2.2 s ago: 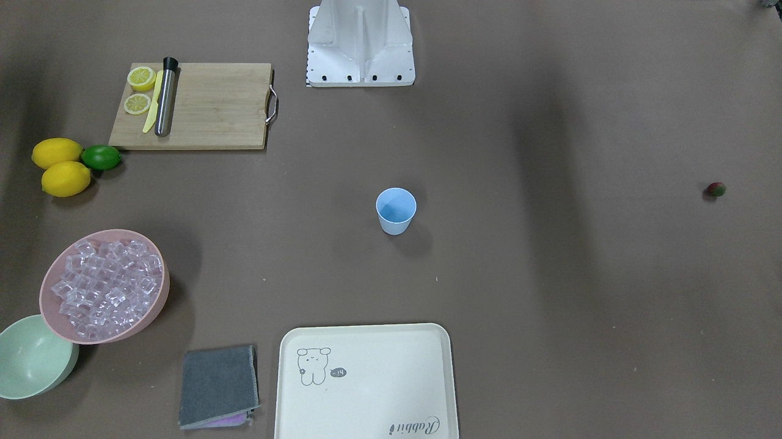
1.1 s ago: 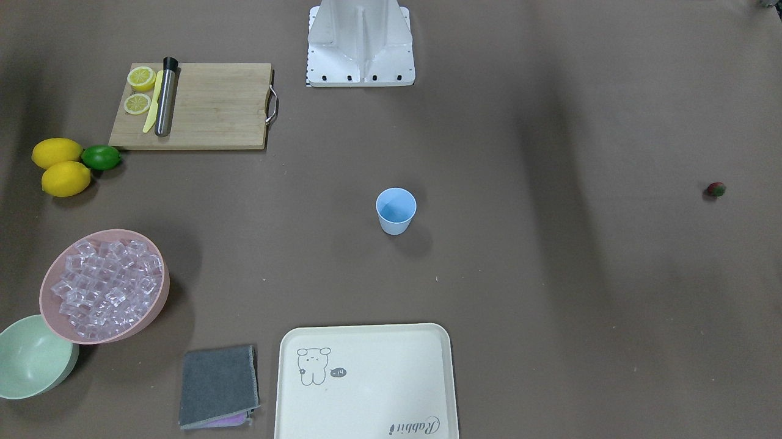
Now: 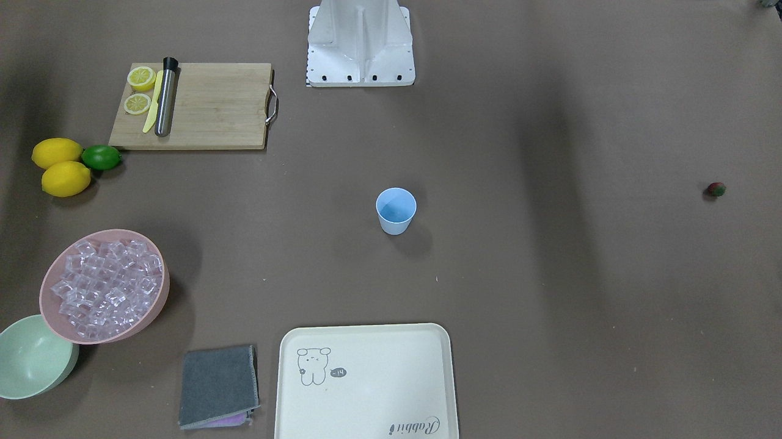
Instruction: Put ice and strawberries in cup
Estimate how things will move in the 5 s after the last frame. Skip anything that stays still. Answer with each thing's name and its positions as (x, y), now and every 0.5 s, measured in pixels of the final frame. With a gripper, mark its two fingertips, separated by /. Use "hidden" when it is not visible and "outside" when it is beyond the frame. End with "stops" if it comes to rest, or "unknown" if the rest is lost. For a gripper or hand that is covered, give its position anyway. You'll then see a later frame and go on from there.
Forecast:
robot's right gripper: outside outside outside outside (11, 205)/outside (62, 241)/outside (97, 273)/(39, 293) (119, 276)/(70, 296) (126, 274)/(82, 292) (123, 279)/(81, 296) (126, 285)/(83, 302)

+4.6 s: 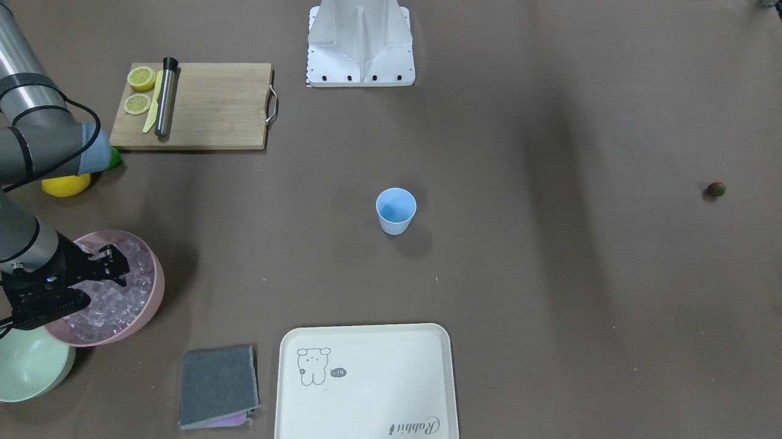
clear ice cube: (112, 298) (113, 297) (114, 296) (115, 295) (115, 295) (114, 296) (112, 298) (130, 283) (153, 264) (248, 235) (351, 204)
robot's right gripper: (123, 281)/(81, 298) (127, 285)/(85, 302) (130, 283)/(93, 298) (128, 284)/(93, 298) (126, 286)/(97, 297) (126, 289)/(97, 300) (119, 293)/(101, 301) (101, 296)/(82, 303) (156, 265)/(136, 272) (315, 214)/(298, 218) (386, 198)/(370, 201)

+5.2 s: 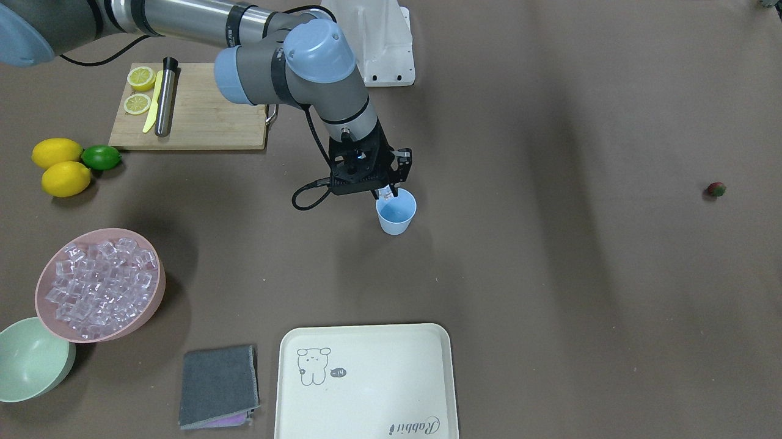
clear ice cube: (385, 194) (391, 197) (395, 202) (397, 211) stops
robot's right gripper: (393, 195)/(378, 197) (402, 194)/(387, 197) (411, 196)/(372, 201) (331, 214)/(279, 221) (183, 244)/(123, 262) (90, 270)/(29, 294) (74, 270)/(30, 289) (83, 261)/(51, 276) (94, 246)/(60, 260) (100, 238)/(68, 252) (98, 241)/(67, 255)

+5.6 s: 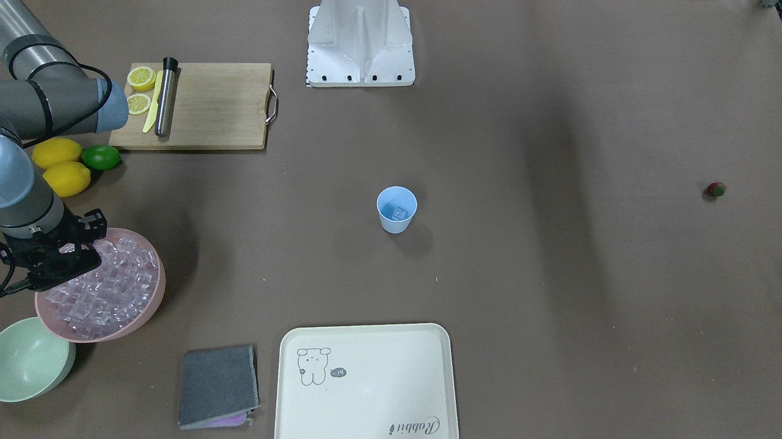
clear ice cube: hidden hidden (77, 252) (77, 252) (77, 252) hidden (142, 238) (188, 230) (268, 217) (348, 204) (389, 203)
robot's right gripper: (91, 246)/(60, 259) (91, 246)/(59, 260) (94, 245)/(65, 258) (93, 246)/(67, 257) (87, 249)/(74, 254) (80, 254)/(66, 259) (105, 248)/(91, 254) (247, 210)/(234, 214) (360, 188)/(348, 191) (387, 195)/(376, 197) (398, 197)/(386, 199)

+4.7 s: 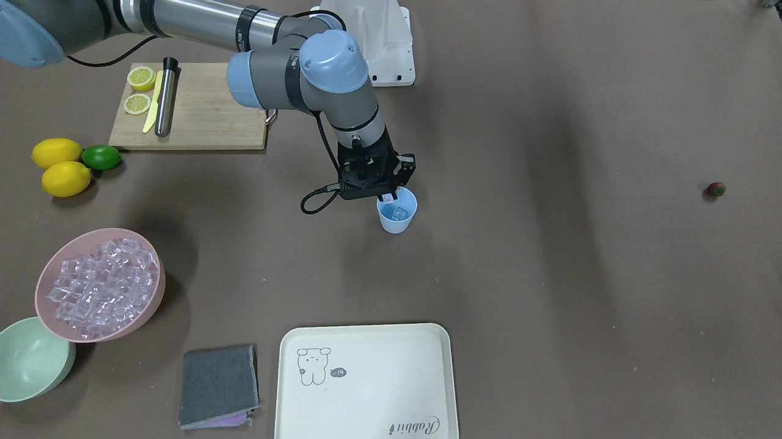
robot's right gripper: (393, 197)/(383, 199) (406, 197)/(379, 201) (401, 205)/(352, 209) (290, 219)/(235, 226) (159, 239)/(99, 253) (82, 255)/(18, 262) (98, 260)/(40, 260) (135, 251)/(87, 254) (131, 253)/(91, 256) (128, 251)/(88, 254) (125, 248)/(85, 250)

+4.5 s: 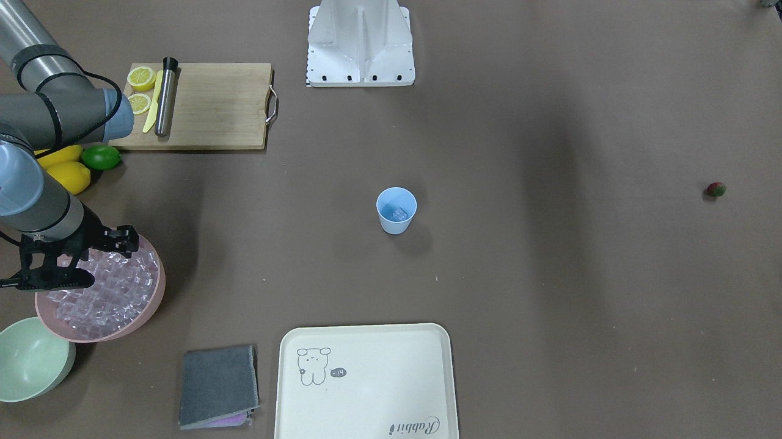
clear ice cube: (109, 250) (109, 250) (109, 251) (106, 254) (104, 261) (140, 259) (261, 227) (379, 195) (391, 197) (393, 202) (394, 207)
robot's right gripper: (129, 252)/(89, 254) (125, 248)/(85, 250) (124, 249)/(98, 250) (125, 249)/(105, 250) (109, 258)/(88, 260) (145, 259)/(123, 262) (286, 213)/(267, 216) (390, 199)/(372, 201) (403, 199)/(386, 201) (409, 199)/(376, 202) (381, 184)/(334, 189)

